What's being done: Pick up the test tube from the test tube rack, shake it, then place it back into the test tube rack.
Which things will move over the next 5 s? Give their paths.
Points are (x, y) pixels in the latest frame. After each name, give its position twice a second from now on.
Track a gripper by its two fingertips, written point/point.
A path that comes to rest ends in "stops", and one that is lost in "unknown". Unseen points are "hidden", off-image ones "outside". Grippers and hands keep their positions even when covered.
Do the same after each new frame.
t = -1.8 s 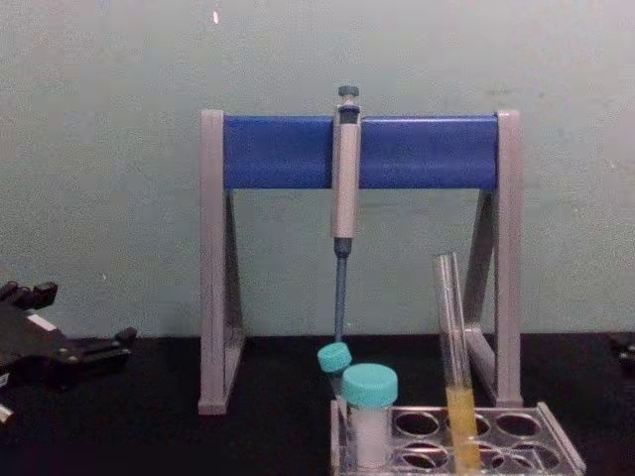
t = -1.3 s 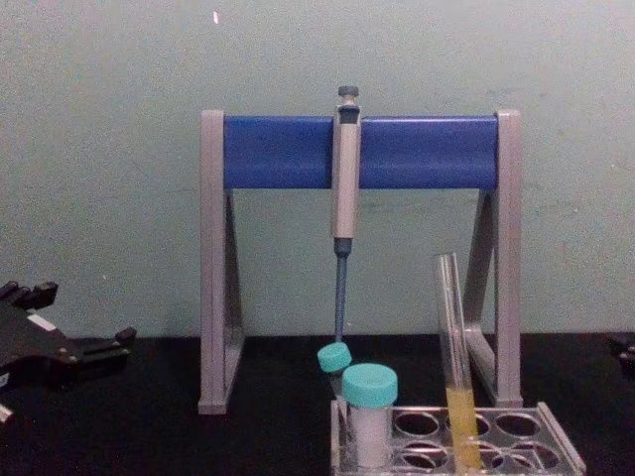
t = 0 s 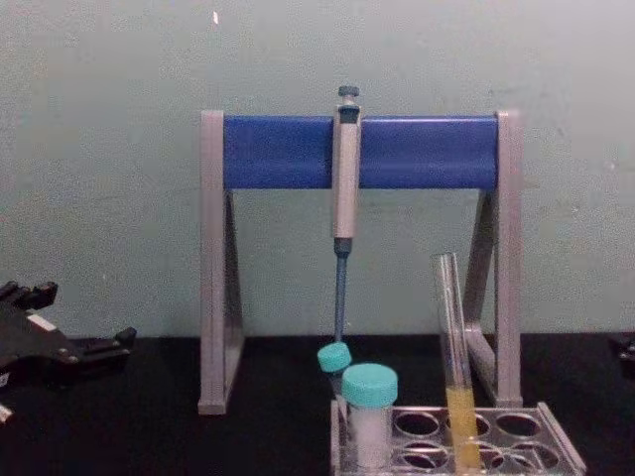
robot's right gripper: (618, 341)/outside (618, 341)/outside (609, 339)/outside (556, 348)/(625, 308) (500, 358)/(560, 318) (453, 366)/(507, 330) (423, 349)/(475, 316) (408, 351)/(459, 316) (409, 356)/(459, 320) (415, 349)/(451, 324) (430, 340)/(443, 331)

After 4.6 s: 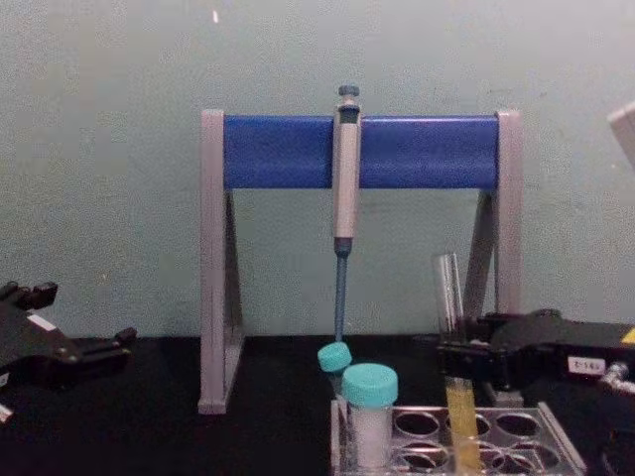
glass test tube with yellow liquid: (457, 373) (459, 368) (461, 364) (472, 337) (475, 276) (472, 229) (476, 228) (506, 241) (501, 273) (463, 246) (488, 228)
robot's right gripper: (419, 346)/(448, 326) (430, 340)/(443, 331) (431, 338)/(444, 330) (446, 305)/(459, 297) (458, 232)/(472, 225) (444, 192)/(458, 185) (448, 194)/(462, 187) (488, 203)/(503, 195) (468, 242)/(481, 233) (436, 205)/(450, 199) (468, 191)/(483, 185)

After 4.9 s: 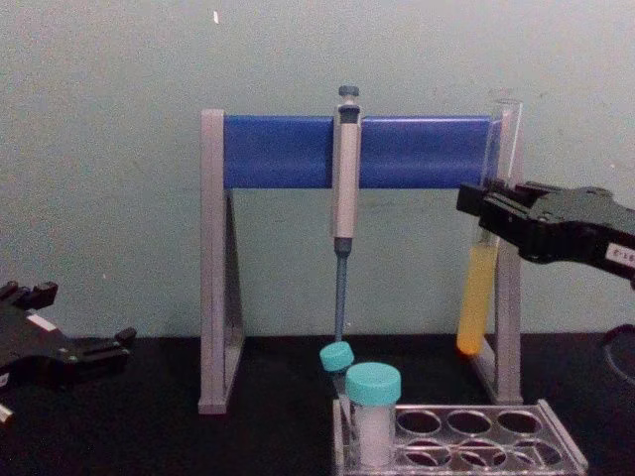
glass test tube with yellow liquid: (486, 228) (496, 227) (536, 249) (495, 282) (494, 260) (492, 239) (492, 227) (494, 228) (529, 246) (513, 274) (457, 249)
robot's right gripper: (466, 192)/(481, 186) (475, 192)/(490, 186) (509, 216)/(525, 208) (467, 242)/(481, 234) (451, 200)/(466, 194) (470, 191)/(485, 185) (469, 192)/(484, 186) (471, 193)/(486, 187) (509, 206)/(524, 199) (484, 235)/(499, 227) (433, 211)/(447, 204)

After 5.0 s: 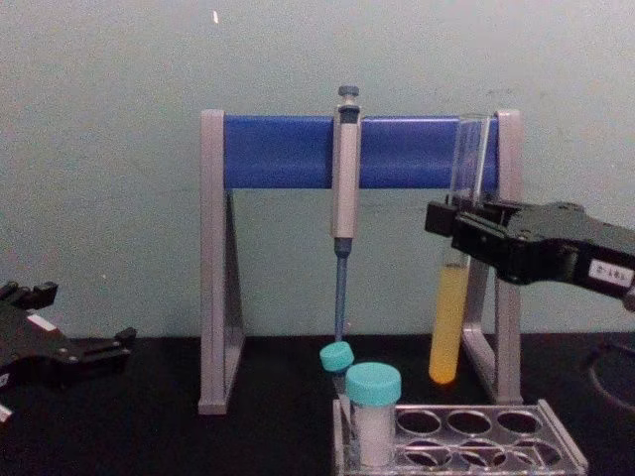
glass test tube with yellow liquid: (457, 249) (473, 234) (477, 233) (482, 240) (491, 268) (490, 282) (481, 294) (476, 322) (474, 352) (474, 366) (476, 373)
robot's right gripper: (433, 211)/(447, 204) (453, 198)/(467, 192) (457, 197)/(471, 191) (460, 201)/(474, 195) (468, 232)/(482, 225) (465, 243)/(480, 237) (457, 255)/(471, 249) (450, 287)/(464, 280) (450, 315)/(463, 308) (451, 331)/(464, 324) (453, 339)/(466, 332)

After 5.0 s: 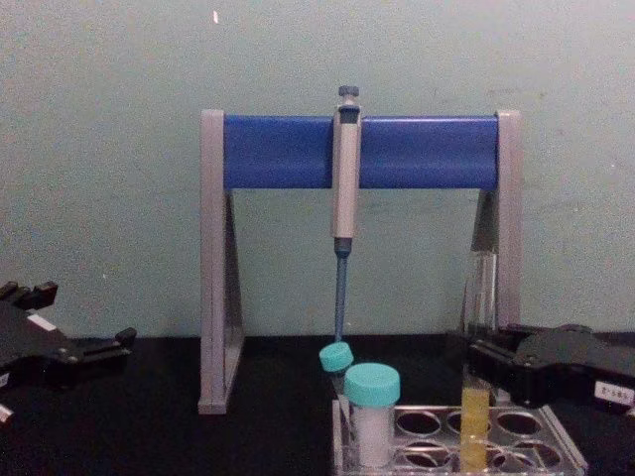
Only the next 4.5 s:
glass test tube with yellow liquid: (476, 373) (471, 373) (455, 372) stops
robot's right gripper: (453, 339)/(466, 332) (451, 341)/(464, 334) (439, 345)/(469, 329) (427, 353)/(481, 322) (451, 344)/(508, 310) (567, 342)/outside (595, 415)/outside (592, 411)/outside stops

